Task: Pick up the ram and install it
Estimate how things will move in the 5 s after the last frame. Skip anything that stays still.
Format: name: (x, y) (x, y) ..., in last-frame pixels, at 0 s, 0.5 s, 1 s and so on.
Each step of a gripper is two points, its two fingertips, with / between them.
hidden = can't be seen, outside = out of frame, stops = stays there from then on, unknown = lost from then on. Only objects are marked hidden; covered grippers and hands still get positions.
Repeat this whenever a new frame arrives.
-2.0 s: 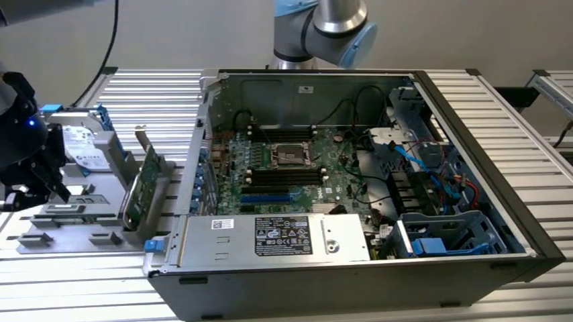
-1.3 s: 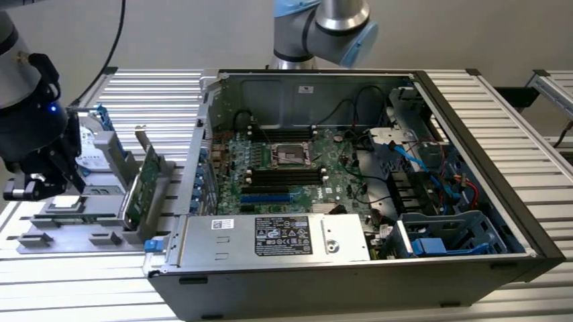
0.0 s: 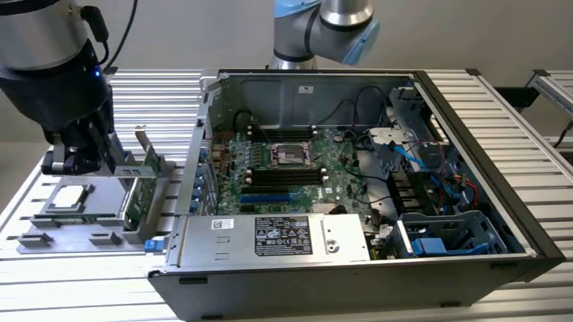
green RAM stick: (97, 171) (107, 160) (119, 151) (135, 142) (150, 134) (167, 128) (185, 125) (204, 122) (222, 120) (236, 116) (250, 112)
gripper: (106, 169)/(105, 171) (113, 157)/(113, 159) (123, 146)/(122, 148) (138, 135)/(137, 137) (155, 126)/(155, 128) (175, 125)/(175, 127) (195, 124)/(195, 126) (214, 121)/(214, 123) (229, 116)/(229, 118) (243, 112)/(243, 113) (256, 108)/(256, 109)

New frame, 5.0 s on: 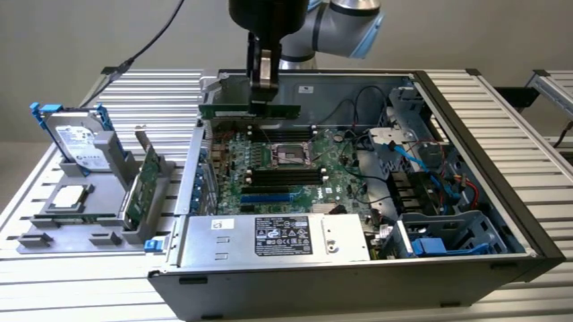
green RAM stick: (250, 112) (263, 108) (273, 106) (281, 106) (284, 109) (286, 111) (286, 115) (286, 119) (286, 123) (286, 128) (286, 132)
gripper: (256, 108)/(256, 109) (269, 104)/(269, 105) (281, 101)/(281, 103) (287, 102)/(288, 104) (290, 105)/(290, 106) (292, 107)/(292, 108) (292, 111)/(293, 112) (292, 115)/(293, 116) (292, 119)/(292, 121) (292, 124)/(292, 125) (292, 128)/(292, 129)

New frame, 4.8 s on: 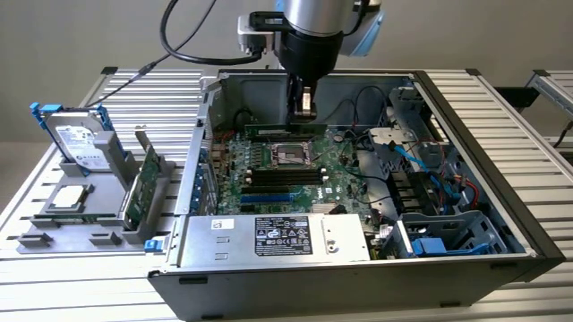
green RAM stick: (286, 131) (286, 135) (286, 139) (286, 142) (286, 145) (286, 149) (287, 154) (287, 158) (287, 162) (287, 165) (287, 168)
gripper: (292, 126)/(292, 128) (291, 131)/(292, 132) (291, 135)/(291, 136) (290, 138)/(290, 139) (292, 142)/(292, 143) (293, 146)/(294, 147) (294, 150)/(294, 151) (294, 154)/(294, 155) (294, 157)/(294, 158) (294, 161)/(294, 162) (293, 164)/(293, 165)

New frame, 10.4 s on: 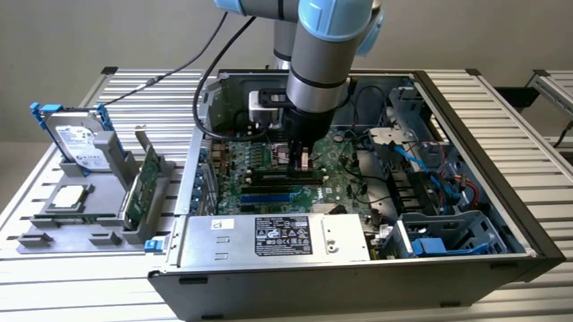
gripper: (293, 173)/(293, 174) (292, 173)/(293, 174) (293, 173)/(293, 174) (293, 173)/(294, 174) (293, 173)/(294, 175) (293, 173)/(294, 174) (293, 171)/(294, 176) (293, 166)/(294, 180) (292, 161)/(294, 178) stops

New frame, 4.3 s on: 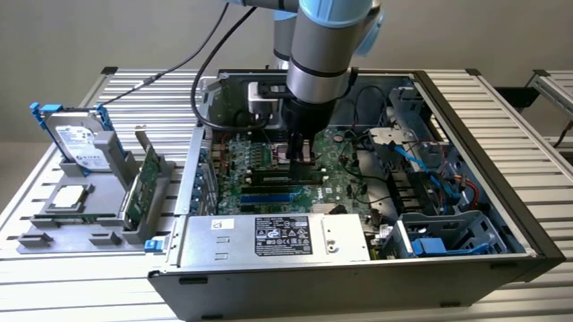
gripper: (291, 159)/(294, 176) (291, 157)/(293, 173) (292, 162)/(293, 168) (292, 165)/(292, 165) (292, 165)/(292, 165) (292, 165)/(292, 165) (292, 166)/(292, 166) (292, 169)/(292, 169) stops

